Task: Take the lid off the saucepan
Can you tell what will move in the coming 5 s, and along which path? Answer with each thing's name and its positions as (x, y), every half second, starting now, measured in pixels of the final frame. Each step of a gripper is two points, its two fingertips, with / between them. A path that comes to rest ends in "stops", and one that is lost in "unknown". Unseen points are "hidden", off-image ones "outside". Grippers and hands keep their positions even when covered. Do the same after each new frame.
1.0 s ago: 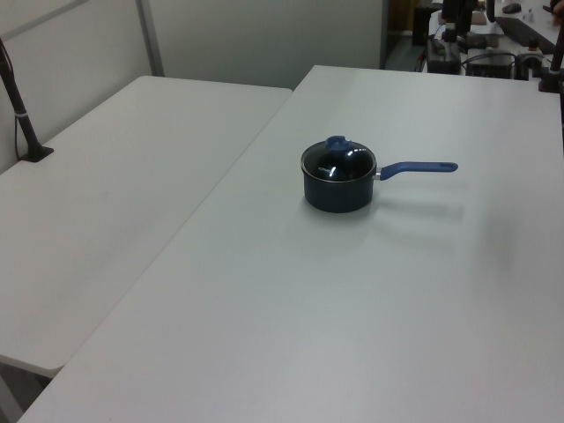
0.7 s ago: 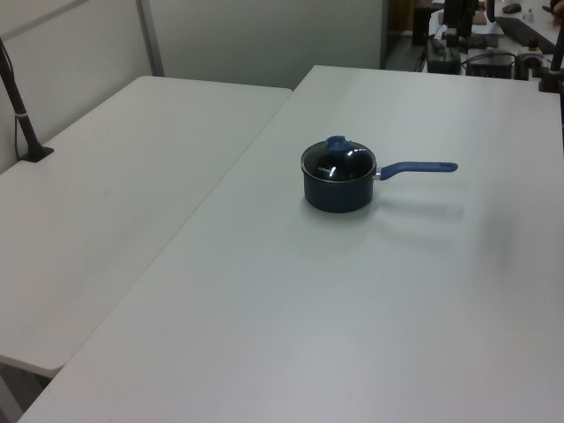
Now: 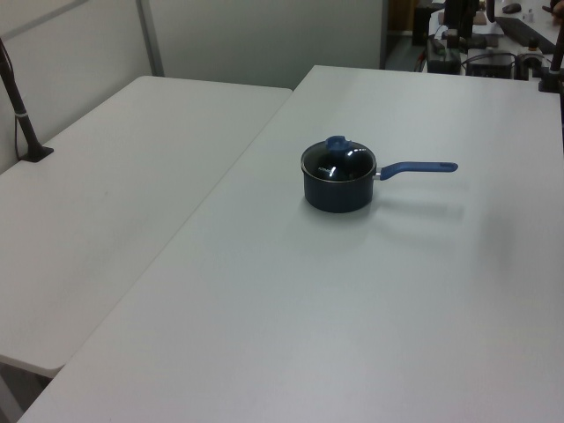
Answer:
glass lid with blue knob: (338, 160) (338, 160) (338, 160) (338, 160) (338, 160) (338, 160) (338, 160) (340, 159) (340, 159) (336, 155) (326, 157)
gripper: (467, 37)/(454, 47) (463, 50)/(450, 59) (429, 55)/(413, 65) (402, 74)/(376, 81) (372, 114)/(346, 123) (359, 129)/(334, 141) (353, 138)/(328, 152) (346, 141)/(330, 151) (346, 141)/(330, 151) (342, 137)/(324, 145) (332, 136)/(314, 143)

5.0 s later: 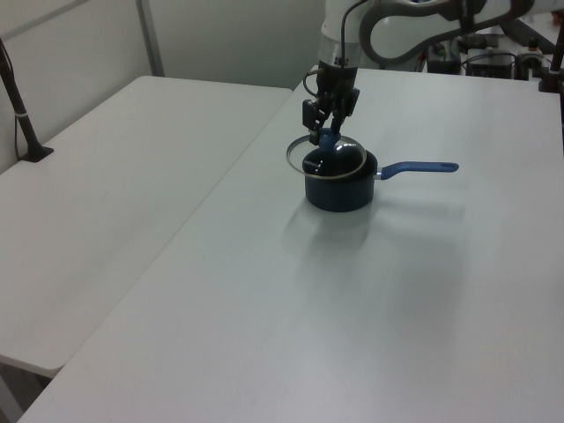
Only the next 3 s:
glass lid with blue knob: (326, 155) (335, 207) (352, 268) (356, 277) stops
gripper: (333, 136)/(315, 143) (337, 181)/(320, 192) (353, 249)/(336, 265) (352, 253)/(335, 270) (366, 261)/(345, 285) (365, 238)/(339, 264) (389, 148)/(366, 171)

